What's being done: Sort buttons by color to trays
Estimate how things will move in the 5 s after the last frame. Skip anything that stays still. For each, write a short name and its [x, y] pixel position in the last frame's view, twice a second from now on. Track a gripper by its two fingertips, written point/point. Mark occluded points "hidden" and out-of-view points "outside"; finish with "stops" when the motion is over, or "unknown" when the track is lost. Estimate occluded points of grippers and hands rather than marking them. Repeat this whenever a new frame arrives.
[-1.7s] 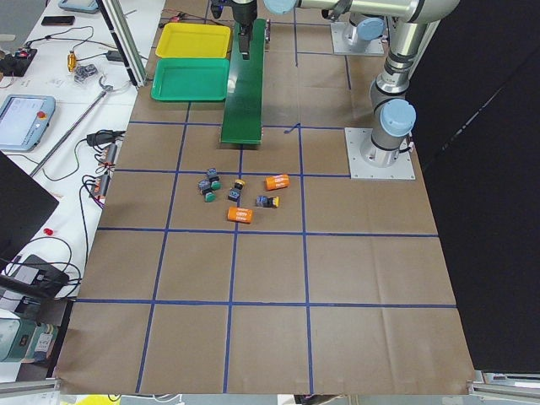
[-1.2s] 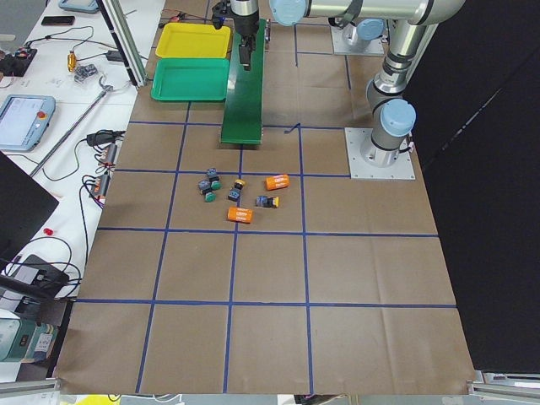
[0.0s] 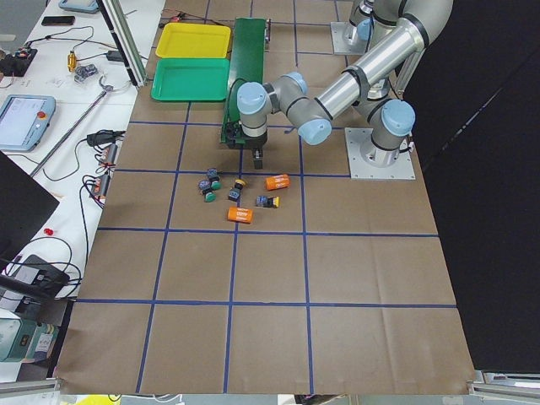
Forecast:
orange cylinder: [277, 181] [277, 181] [277, 181] [272, 178] [263, 153] [253, 126] [248, 120] [245, 119] [245, 113] [246, 106] [246, 97]
robot's left gripper: [259, 168]/[257, 147] [272, 188]/[268, 167] [277, 191]/[274, 175] [274, 186]/[272, 176] [252, 151]/[254, 141] [244, 125]/[252, 117] [243, 120]/[255, 118] [240, 119]/[252, 119] [233, 118]/[255, 118] [230, 130]/[252, 126] [242, 176]/[259, 161]
robot's right gripper: outside outside outside outside outside outside outside outside [275, 1]/outside [274, 2]/[254, 1] [275, 4]/[255, 4]

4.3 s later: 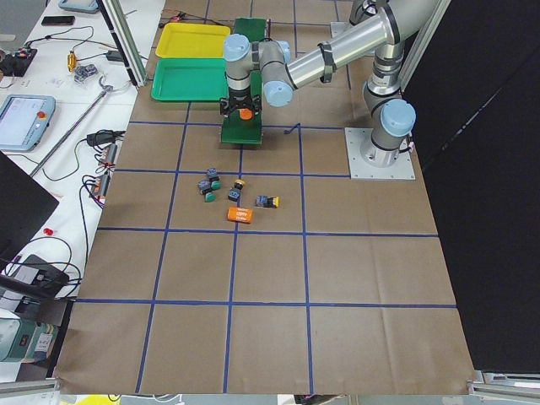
orange cylinder: [246, 109] [246, 100] [246, 92] [247, 84] [247, 76] [248, 69] [249, 62] [249, 56] hidden hidden hidden
yellow push button: [267, 202] [267, 202] [267, 202] [267, 202] [267, 202] [266, 200] [255, 172] [244, 145] [243, 127] [243, 114] [244, 110]
robot's left gripper: [231, 122]/[253, 119] [235, 161]/[255, 149] [256, 194]/[266, 174] [261, 202]/[263, 181] [263, 209]/[265, 190] [267, 208]/[268, 201] [254, 192]/[257, 184] [238, 146]/[244, 142] [235, 118]/[243, 116] [240, 115]/[247, 114] [236, 113]/[253, 113]
robot's right gripper: [275, 1]/[254, 1] [274, 3]/[254, 2] [279, 8]/[259, 8] stops

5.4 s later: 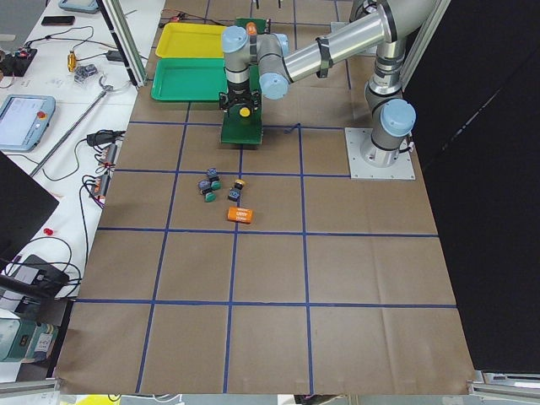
orange cylinder: [251, 32] [251, 26] [252, 20] hidden hidden hidden hidden hidden hidden hidden hidden
yellow push button: [245, 107] [246, 100] [246, 92] [246, 84] [247, 76] [247, 69] [248, 63] [248, 56] hidden hidden hidden
yellow push button: [236, 190] [236, 190] [236, 190] [236, 190] [236, 190] [236, 180] [237, 167] [237, 155] [238, 129] [241, 114] [243, 108]
robot's left gripper: [230, 116]/[253, 114] [229, 148]/[252, 140] [233, 175]/[257, 170] [230, 185]/[252, 187] [225, 186]/[247, 190] [224, 189]/[244, 194] [229, 191]/[238, 193] [232, 164]/[243, 165] [234, 129]/[243, 128] [238, 117]/[247, 117] [233, 118]/[250, 116]
robot's right gripper: [280, 9]/[260, 10] [280, 10]/[260, 10] [273, 10]/[253, 9] [270, 13]/[250, 12] [266, 27]/[246, 26] [263, 50]/[244, 48] [260, 63]/[241, 61] [255, 59]/[238, 57] [248, 55]/[241, 54] [242, 45]/[235, 44] [221, 34]/[214, 33]

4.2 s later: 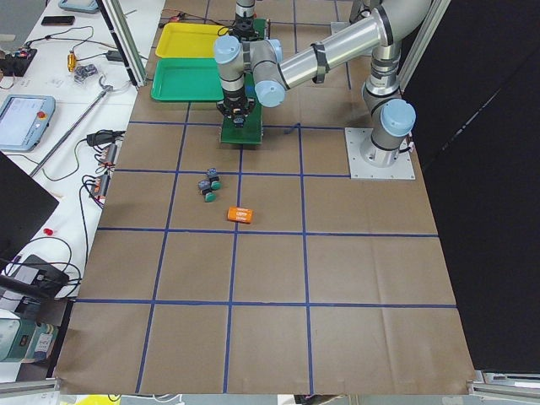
yellow push button: [239, 118] [242, 112] [244, 106] [246, 99] [247, 92] [247, 86] hidden hidden hidden hidden hidden
green push button: [213, 179] [213, 179] [213, 179] [213, 179] [213, 179] [214, 177] [216, 161] [219, 145] [229, 133] [239, 120] [244, 111]
robot's left gripper: [235, 122]/[244, 121] [239, 118]/[249, 117] [226, 119]/[248, 116] [207, 139]/[229, 133] [199, 164]/[221, 158] [204, 177]/[224, 172] [209, 174]/[219, 172] [216, 144]/[226, 143] [237, 122]/[247, 122] [237, 119]/[252, 119] [225, 125]/[247, 124]
robot's right gripper: [247, 53]/[240, 52] [236, 40]/[229, 39] [217, 34]/[210, 34] [221, 31]/[203, 29] [235, 29]/[216, 27] [253, 41]/[234, 40] [258, 55]/[239, 53] [261, 66]/[242, 64] [258, 63]/[239, 61] [254, 60]/[241, 59] [250, 54]/[242, 54]

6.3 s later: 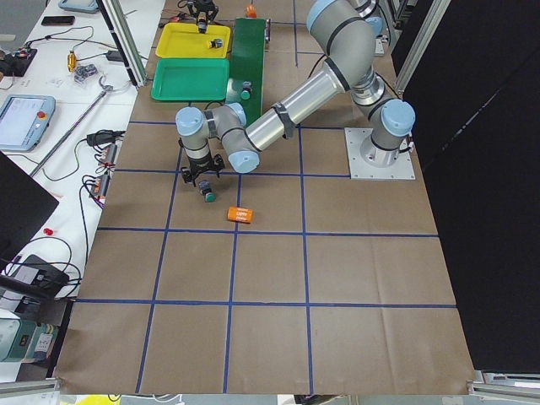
yellow push button: [202, 25] [200, 35] [197, 44] stops
green push button: [246, 90] [246, 83] [247, 76] hidden hidden hidden hidden hidden [236, 35] [221, 39] [212, 52]
green push button: [207, 191] [209, 184] [212, 178] [221, 151] [232, 134] [243, 117] [246, 107] [247, 98] [247, 90] [248, 84] [248, 77]
orange cylinder with white lettering: [240, 215] [240, 215] [240, 215] [240, 215] [240, 215] [240, 215] [240, 215] [240, 215] [240, 215] [240, 215] [238, 204]
robot's left gripper: [196, 185]/[217, 177] [202, 192]/[217, 187] [206, 181]/[216, 178] [223, 136]/[233, 135] [240, 120]/[250, 120] [236, 114]/[251, 114] [221, 124]/[244, 122] [217, 165]/[240, 157] [223, 203]/[242, 187] [227, 222]/[244, 204] [232, 225]/[245, 209]
robot's right gripper: [207, 28]/[199, 26] [203, 29]/[187, 25] [219, 22]/[200, 19] [245, 30]/[226, 29] [259, 51]/[240, 50] [257, 55]/[238, 53] [257, 52]/[239, 50] [251, 47]/[243, 46] [240, 34]/[232, 32] [224, 39]/[215, 37] [216, 63]/[204, 60]

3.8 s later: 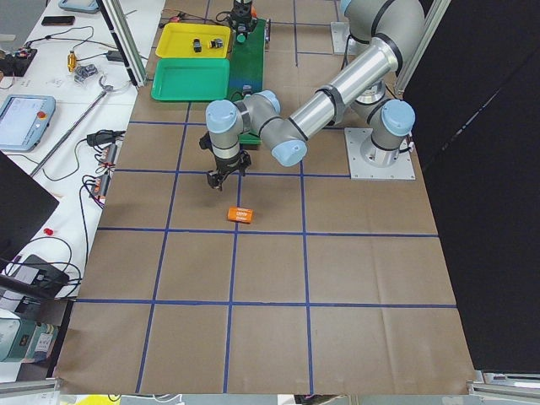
green push button: [241, 34] [226, 38] [214, 45] [208, 63] [204, 78] stops
green push button: [247, 93] [248, 86] [248, 79] [249, 72] [249, 67] hidden hidden hidden hidden hidden [194, 46]
orange cylinder with white lettering: [240, 215] [240, 215] [239, 210] [236, 192] [232, 169] [230, 129] [236, 122] [242, 114] [247, 107] [248, 99] [248, 91]
robot's left gripper: [221, 190]/[242, 176] [226, 218]/[243, 200] [231, 225]/[245, 209] [233, 217]/[242, 207] [225, 174]/[236, 167] [226, 130]/[238, 128] [238, 121]/[250, 119] [241, 120]/[254, 118] [240, 104]/[262, 97] [244, 83]/[264, 71] [241, 70]/[251, 54]
robot's right gripper: [246, 39]/[238, 38] [228, 32]/[220, 30] [218, 57]/[208, 55] [217, 56]/[197, 51] [238, 38]/[218, 37] [257, 41]/[238, 42] [258, 51]/[240, 50] [256, 48]/[244, 47] [243, 35]/[235, 34] [221, 36]/[213, 34] [200, 50]/[192, 47]

